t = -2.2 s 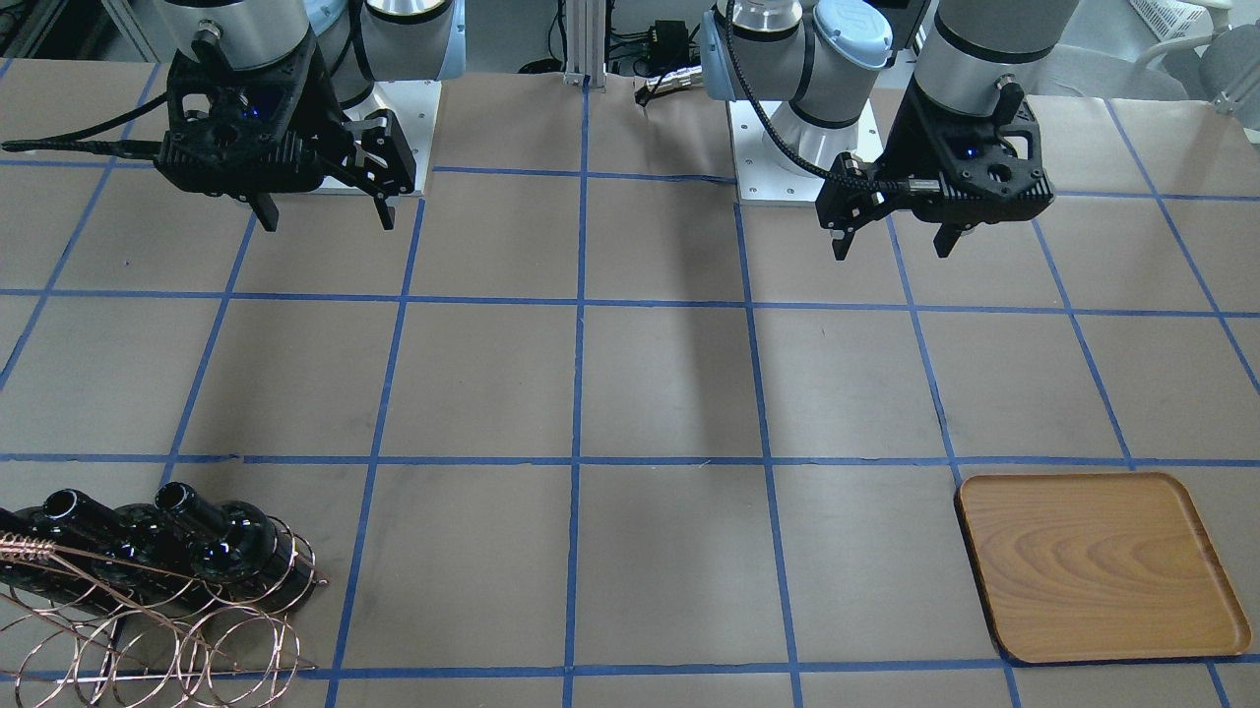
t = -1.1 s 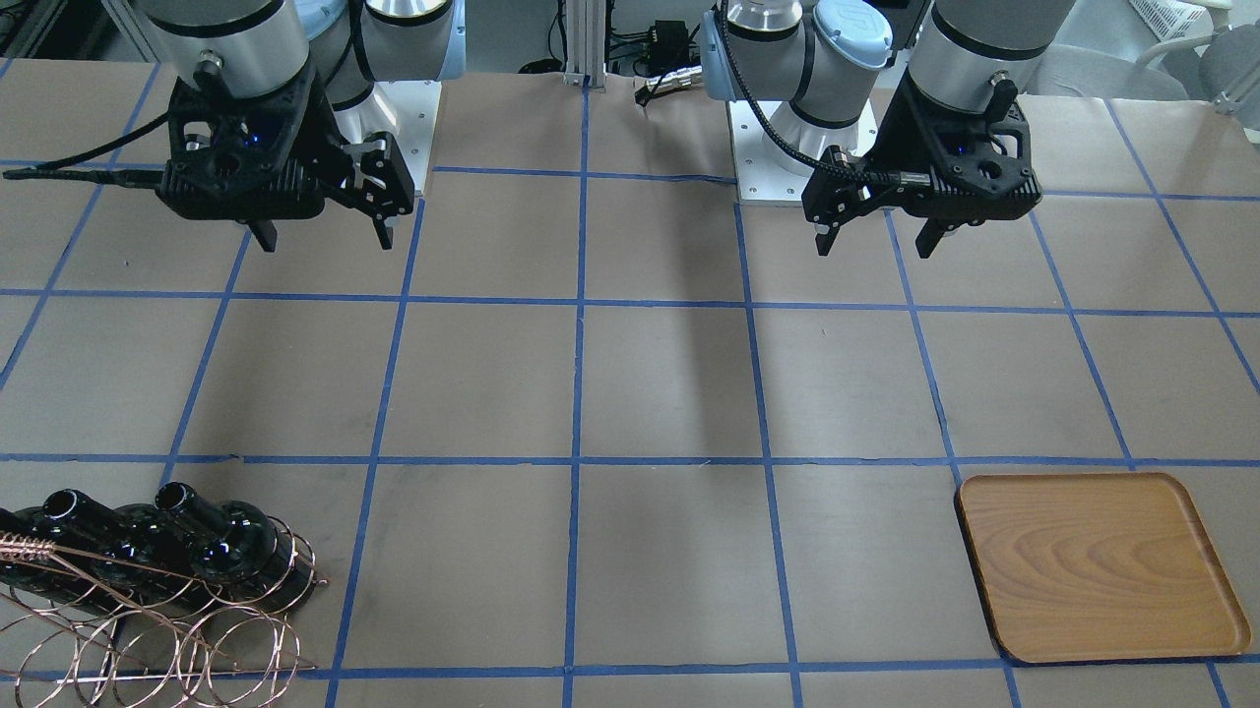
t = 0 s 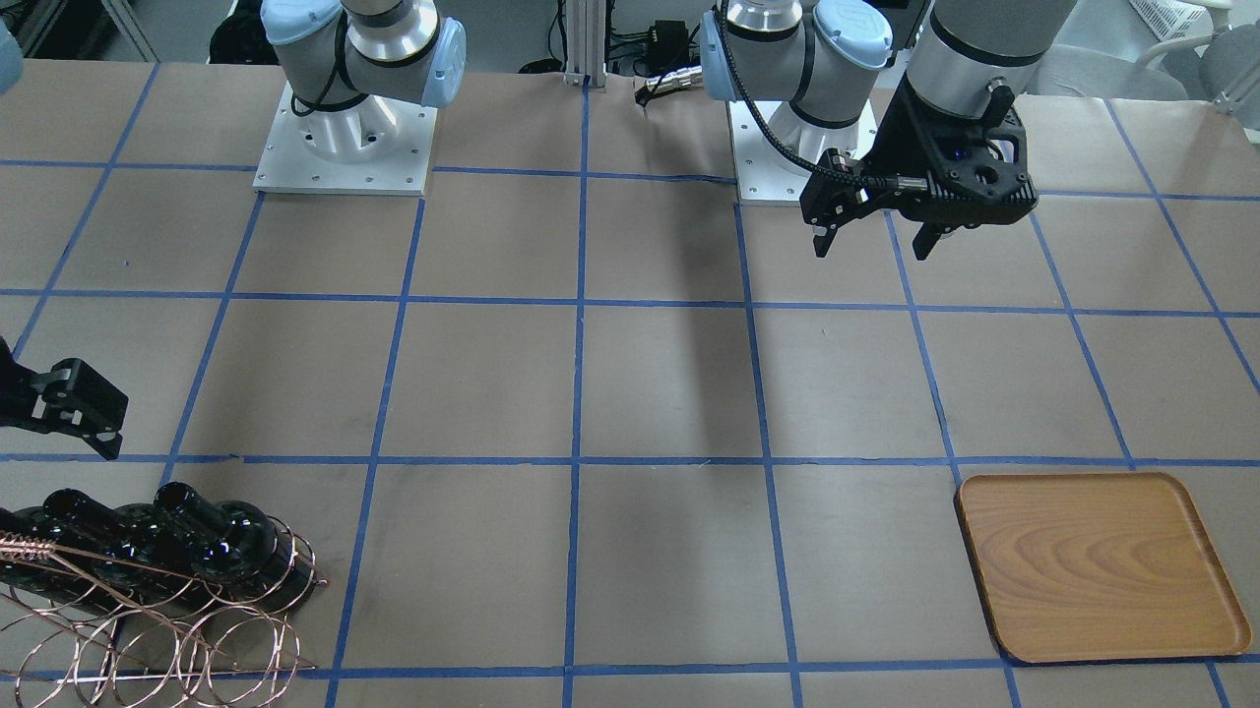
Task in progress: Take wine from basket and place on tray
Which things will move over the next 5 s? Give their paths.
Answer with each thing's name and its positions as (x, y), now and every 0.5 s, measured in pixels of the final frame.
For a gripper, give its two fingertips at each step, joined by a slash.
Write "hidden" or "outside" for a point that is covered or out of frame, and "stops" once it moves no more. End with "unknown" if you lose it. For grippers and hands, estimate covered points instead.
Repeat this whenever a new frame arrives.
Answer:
dark wine bottle: (138, 541) (138, 541) (138, 541) (143, 499) (150, 444) (157, 389) (295, 360) (457, 347) (540, 342) (622, 337) (674, 334)
robot's right gripper: (113, 447)/outside (127, 492)/(15, 502) (128, 511)/(37, 519) (109, 518)/(70, 520) (37, 467)/outside (55, 323)/(7, 324) (265, 300)/(227, 299) (498, 291)/(465, 287) (654, 289)/(623, 283) (683, 280)/(653, 274) (700, 278)/(671, 272)

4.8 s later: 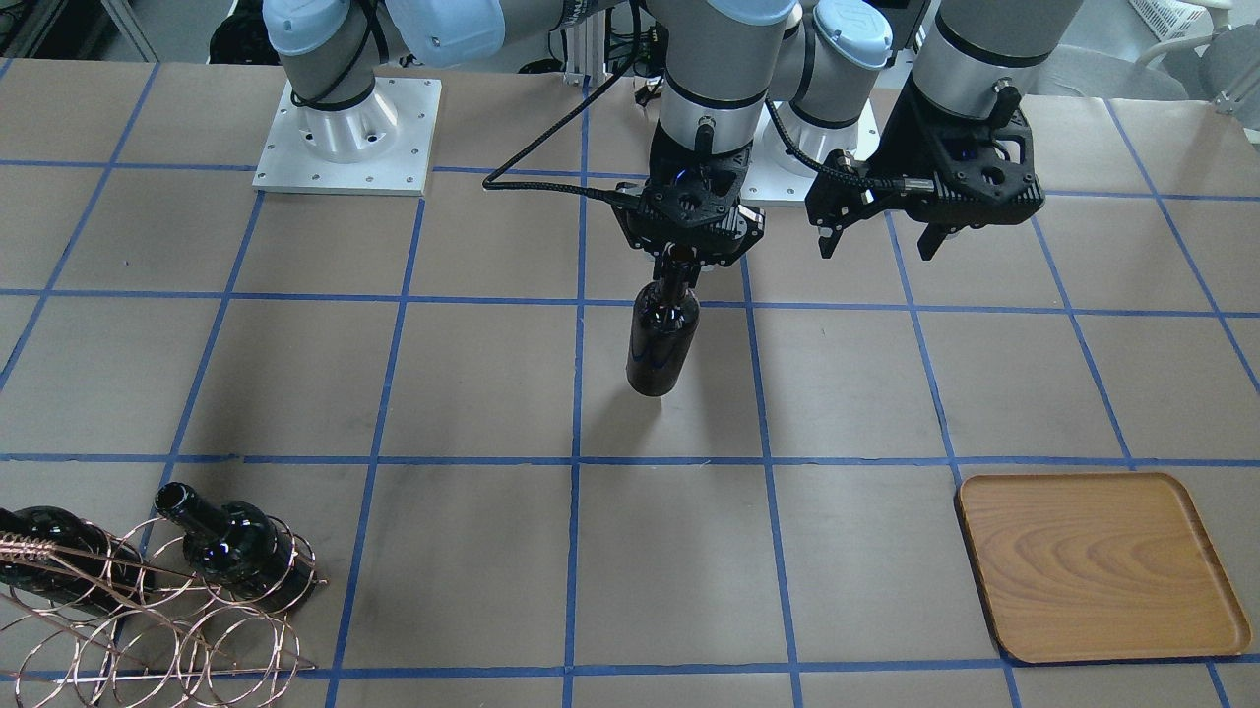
dark wine bottle: (664, 334) (684, 334) (704, 333) (719, 335) (727, 341) stops
robot's left gripper: (918, 255)/(827, 254) (919, 255)/(828, 254) (920, 255)/(829, 254) (919, 256)/(828, 255) (920, 257)/(829, 256) (922, 259)/(831, 258) (943, 261)/(852, 262) (994, 262)/(903, 263) (1011, 257)/(921, 260) (1002, 259)/(914, 261) (930, 266)/(845, 261)
robot's right gripper: (688, 280)/(658, 274) (710, 276)/(681, 270) (726, 274)/(697, 267) (745, 286)/(716, 279) (747, 288)/(719, 281) (748, 288)/(719, 281) (751, 286)/(722, 278) (770, 287)/(714, 270) (785, 266)/(704, 245) (686, 257)/(595, 238) (462, 241)/(357, 224)

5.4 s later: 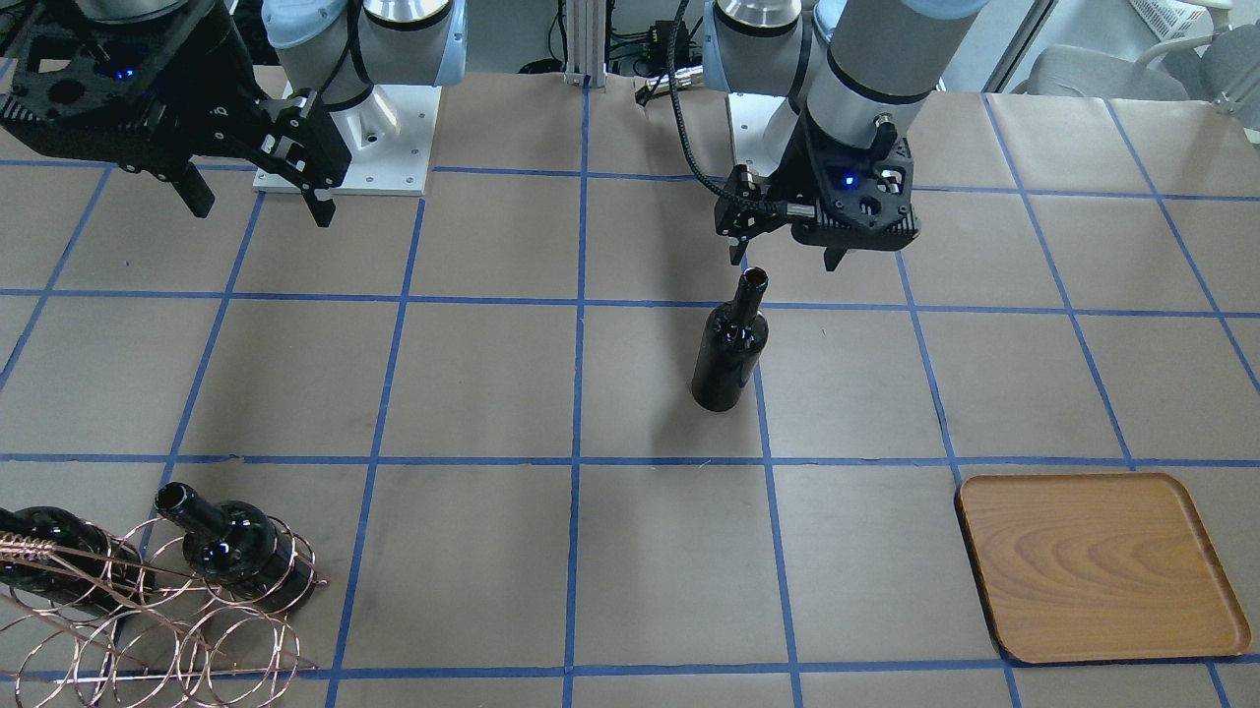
dark wine bottle: (728, 348) (728, 348) (733, 351) (740, 355) (747, 360) (839, 388) (995, 436) (1076, 477) (1156, 517) (1183, 538) (1177, 547)
robot's left gripper: (827, 265)/(741, 260) (795, 292)/(715, 287) (786, 304)/(720, 300) (780, 307)/(726, 304) (766, 310)/(739, 308) (853, 324)/(821, 322) (1084, 373)/(1048, 370) outside/(1230, 425) outside/(1255, 479) outside/(1242, 494) outside/(1235, 491)

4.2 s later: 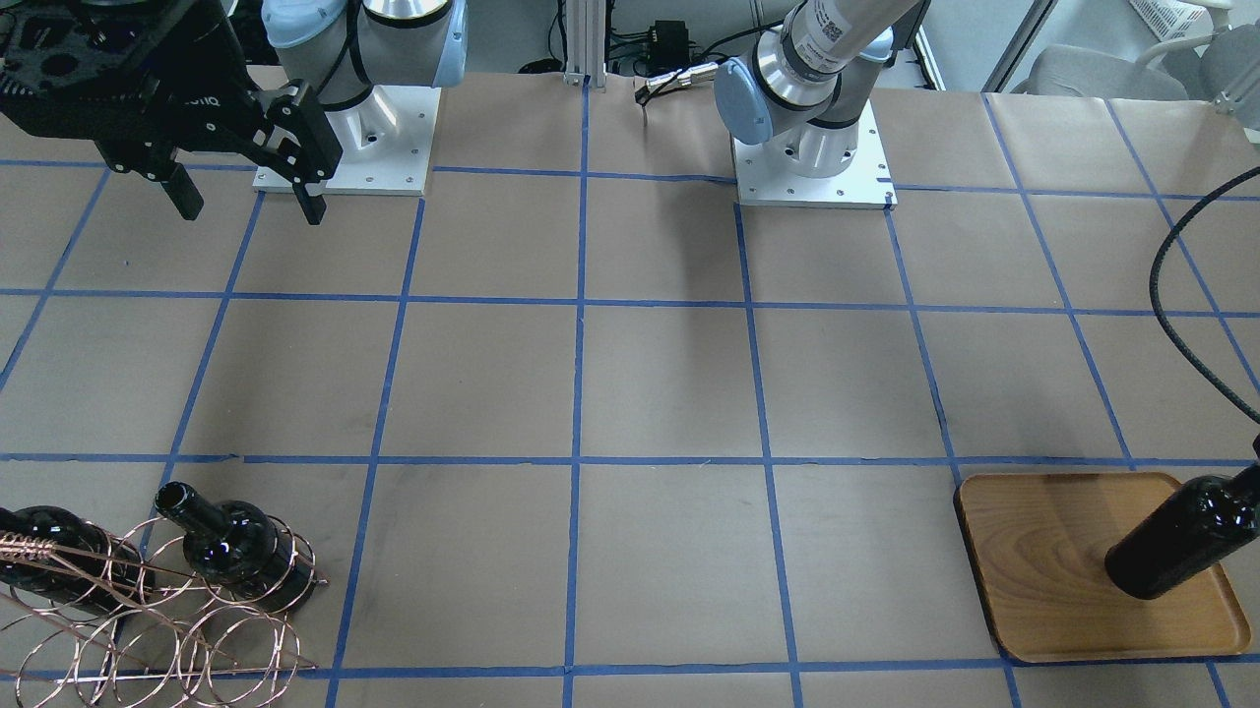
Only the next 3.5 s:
dark wine bottle: (1187, 533) (1181, 541) (1174, 550) stops
robot's left gripper: outside/(1256, 490) outside/(1236, 492) outside/(1234, 492) outside/(1220, 487) (1249, 434)/(1156, 437) (1071, 348)/(972, 348) (924, 283)/(823, 281) (911, 257)/(811, 256)

